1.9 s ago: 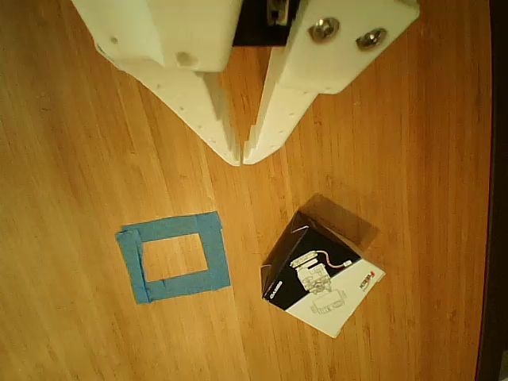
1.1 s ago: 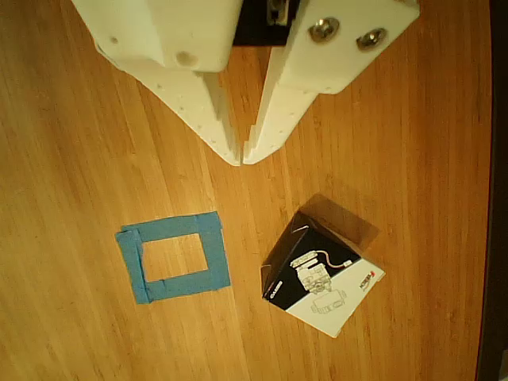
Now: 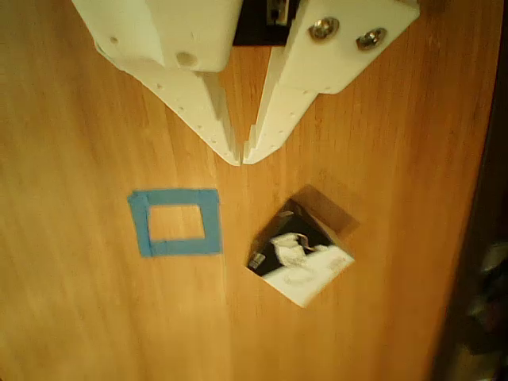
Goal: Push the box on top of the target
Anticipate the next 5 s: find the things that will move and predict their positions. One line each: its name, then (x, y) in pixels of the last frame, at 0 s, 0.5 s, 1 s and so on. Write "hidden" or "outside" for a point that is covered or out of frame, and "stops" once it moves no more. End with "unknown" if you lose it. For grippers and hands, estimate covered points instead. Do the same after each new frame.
black and white cardboard box: (298, 253) (281, 185) (265, 117) (255, 77) (248, 57) (234, 71) (234, 88) (250, 91) (265, 94) (285, 99) (298, 97)

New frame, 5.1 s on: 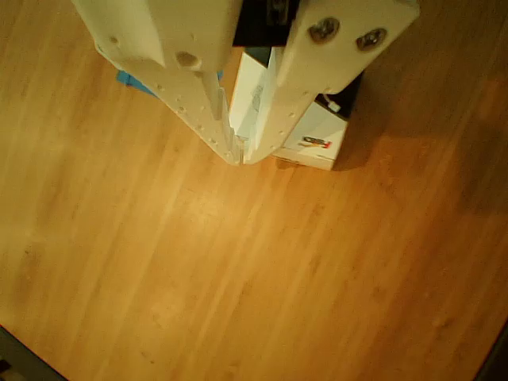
black and white cardboard box: (300, 97) (307, 95) (314, 93) (287, 86) (281, 77) (281, 77) (281, 79) (281, 81) (291, 67) (326, 64) (322, 70)

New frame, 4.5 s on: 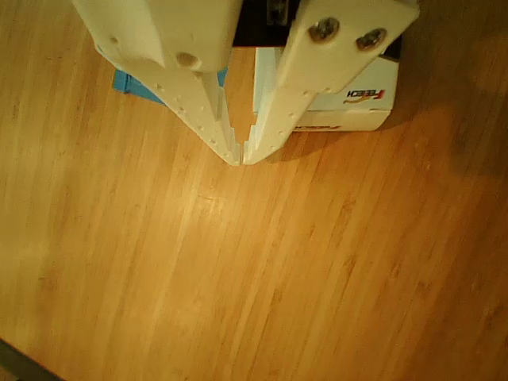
black and white cardboard box: (326, 64) (322, 70) (318, 77) (312, 83) (294, 84) (264, 79) (240, 91) (221, 101) (231, 111) (233, 112) (234, 114)

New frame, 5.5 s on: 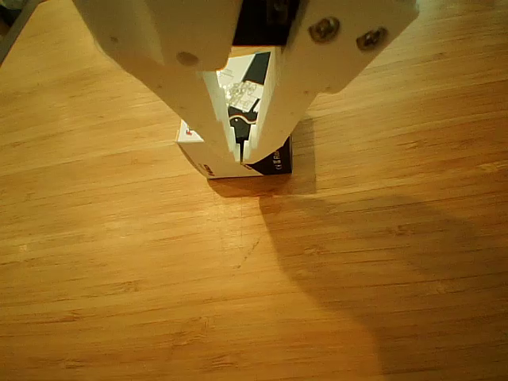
black and white cardboard box: (237, 115) (222, 119) (221, 129) (215, 129) (214, 123) (219, 127) (217, 124) (227, 111) (237, 112) (247, 115) (257, 120)

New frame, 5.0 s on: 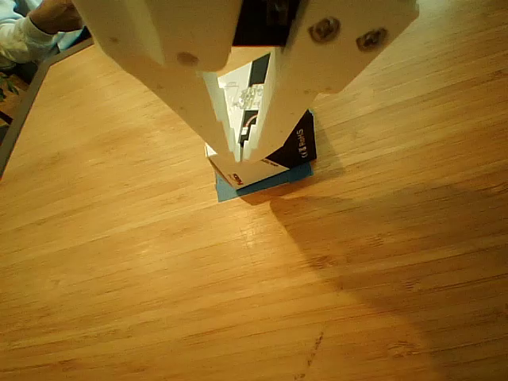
black and white cardboard box: (257, 120) (259, 118) (236, 106) (180, 142) (160, 204) (182, 251) (219, 263) (216, 272) (189, 276) (182, 278) (181, 278)

